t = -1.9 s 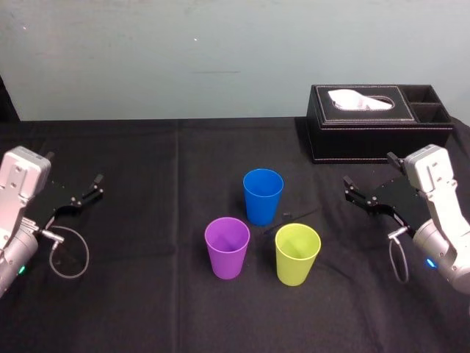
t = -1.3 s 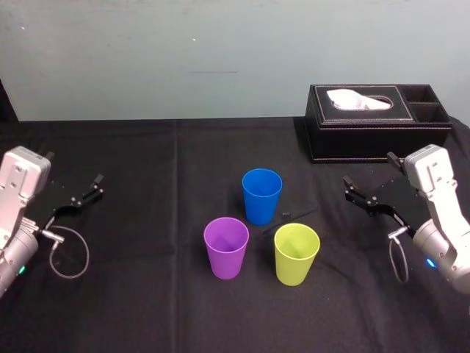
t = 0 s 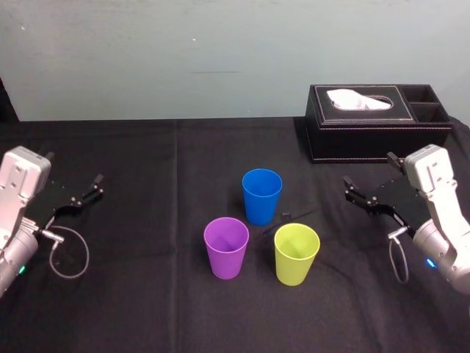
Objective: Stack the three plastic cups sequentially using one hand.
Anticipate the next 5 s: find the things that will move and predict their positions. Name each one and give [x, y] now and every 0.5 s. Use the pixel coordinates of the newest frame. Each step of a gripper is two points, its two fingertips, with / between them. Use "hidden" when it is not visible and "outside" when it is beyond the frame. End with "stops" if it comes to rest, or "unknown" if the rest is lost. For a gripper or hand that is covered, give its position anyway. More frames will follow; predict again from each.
robot's right gripper: [344, 175]/[384, 154] [344, 174]/[383, 154] [348, 172]/[387, 149] [352, 184]/[389, 157] [353, 213]/[385, 183] [351, 253]/[379, 217] [339, 272]/[366, 236] [326, 278]/[352, 243] [315, 278]/[342, 244] [304, 277]/[330, 243] [295, 274]/[322, 242]

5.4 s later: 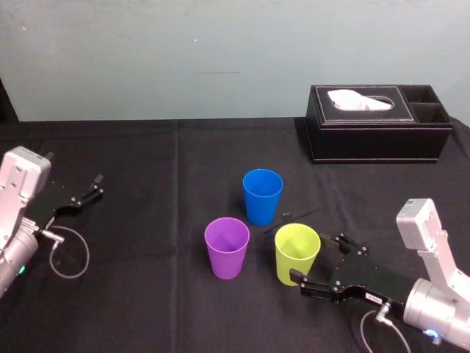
lime green plastic cup: [297, 253] [297, 253] [296, 253] [295, 254] [296, 254] [302, 244] [307, 202] [301, 163] [285, 153] [274, 156] [269, 159]
robot's right gripper: [288, 269]/[315, 237] [278, 265]/[306, 234] [275, 264]/[302, 233] [278, 260]/[299, 236] [278, 259]/[299, 236] [284, 250]/[305, 228] [289, 207]/[313, 184] [281, 162]/[307, 141] [264, 156]/[290, 136] [254, 159]/[280, 139] [251, 161]/[276, 142]

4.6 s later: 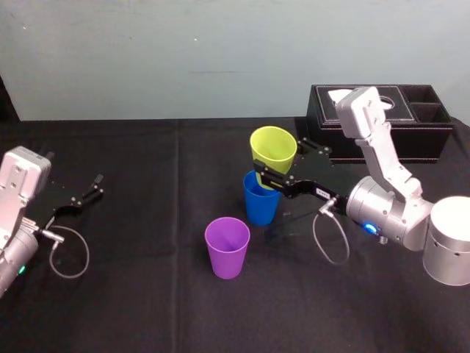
lime green plastic cup: [272, 157] [269, 159] [268, 163] [265, 170] [264, 173] [262, 184] [261, 191] stops
robot's right gripper: [253, 159]/[279, 140] [251, 162]/[277, 143] [249, 164]/[274, 146] [246, 172]/[271, 154] [247, 175]/[271, 157] [245, 177]/[274, 155] [243, 178]/[276, 154] [248, 170]/[282, 146] [268, 186]/[301, 157] [270, 225]/[301, 193] [254, 255]/[284, 222]

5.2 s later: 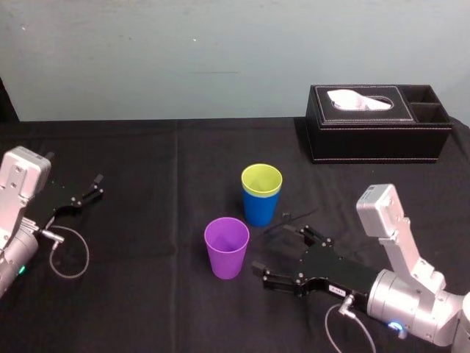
purple plastic cup: [227, 247] [227, 247] [227, 247] [227, 247] [227, 247] [227, 247] [227, 247] [227, 247] [227, 246] [228, 244] [234, 227]
robot's right gripper: [250, 262]/[280, 229] [242, 270]/[271, 236] [233, 271]/[262, 238] [223, 269]/[252, 236] [216, 266]/[244, 234] [212, 263]/[240, 232] [207, 258]/[236, 227] [207, 257]/[235, 228] [210, 254]/[232, 230] [210, 254]/[231, 230] [216, 235]/[239, 211]

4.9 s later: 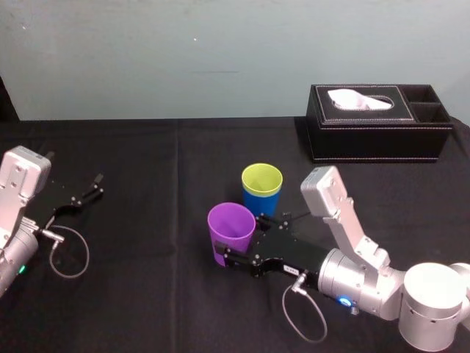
purple plastic cup: [231, 234] [245, 199] [262, 165] [269, 153] [269, 153] [268, 155] [265, 158] [264, 163] [263, 169] [263, 179] [262, 187]
robot's right gripper: [213, 241]/[236, 218] [226, 205]/[252, 182] [243, 168]/[270, 147] [249, 157]/[276, 138] [250, 155]/[277, 137] [249, 157]/[276, 140] [247, 161]/[273, 144] [246, 167]/[272, 150] [246, 167]/[272, 151] [243, 170]/[277, 149] [244, 168]/[278, 147]

